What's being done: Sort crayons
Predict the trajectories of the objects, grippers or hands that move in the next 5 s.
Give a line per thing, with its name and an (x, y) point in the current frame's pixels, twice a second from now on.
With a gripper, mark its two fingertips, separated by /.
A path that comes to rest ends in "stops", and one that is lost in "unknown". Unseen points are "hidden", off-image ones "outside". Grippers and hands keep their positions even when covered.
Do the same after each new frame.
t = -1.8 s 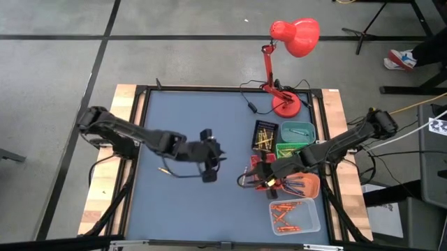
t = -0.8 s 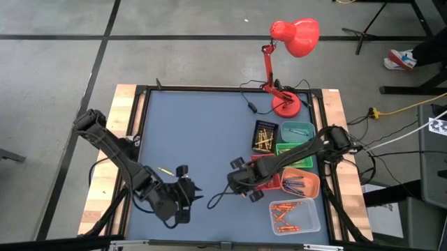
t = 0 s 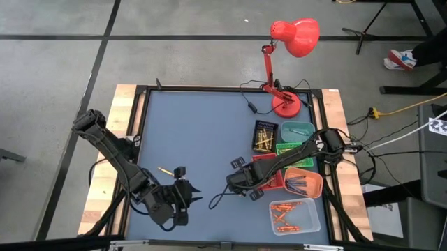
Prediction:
robot's left gripper: (202, 193)/(202, 198) (202, 193)/(202, 198) (202, 193)/(202, 198) (185, 178)/(185, 183) (173, 162)/(174, 166) (165, 159)/(167, 162) (167, 166)/(168, 170) (170, 168)/(170, 171) (169, 169)/(169, 172) (165, 170)/(164, 174) (162, 169)/(162, 172)
robot's right gripper: (244, 182)/(241, 177) (243, 179)/(241, 174) (242, 179)/(241, 177) (241, 179)/(241, 178) (235, 184)/(235, 184) (244, 182)/(244, 181) (267, 168)/(267, 168) (289, 158)/(289, 158) (292, 160)/(292, 156) (289, 162)/(289, 155) (284, 164)/(284, 157)

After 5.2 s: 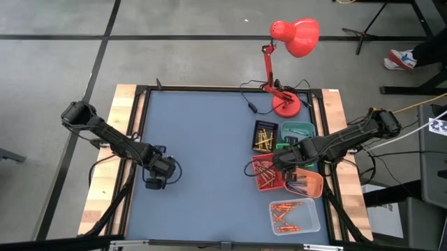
yellow crayon: hidden hidden (210, 166) (212, 155) (212, 155) (212, 156) hidden hidden hidden hidden hidden
robot's left gripper: (163, 171)/(162, 172) (175, 177)/(175, 177) (209, 168)/(209, 168) (214, 157)/(214, 157) (214, 157)/(214, 157) (214, 157)/(214, 158) (214, 157)/(214, 158) (214, 155)/(214, 159) (207, 144)/(208, 148) (189, 130)/(189, 130) (188, 127)/(188, 127)
robot's right gripper: (282, 164)/(283, 157) (268, 168)/(269, 161) (242, 170)/(242, 162) (224, 159)/(224, 150) (212, 162)/(211, 153) (208, 161)/(208, 155) (208, 159)/(208, 157) (229, 142)/(230, 141) (262, 133)/(262, 131) stops

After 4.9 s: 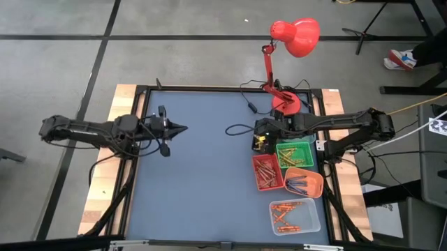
robot's left gripper: (188, 128)/(188, 128) (185, 124)/(185, 124) (177, 122)/(177, 122) (178, 126)/(178, 126) (179, 127)/(179, 127) (179, 129)/(179, 129) (179, 130)/(179, 130) (179, 130)/(179, 130) (179, 131)/(179, 131) (177, 132)/(177, 132) (177, 135)/(177, 135)
robot's right gripper: (262, 135)/(263, 130) (262, 142)/(262, 140) (273, 139)/(273, 139) (284, 140)/(284, 140) (291, 136)/(291, 136) (281, 143)/(281, 143) stops

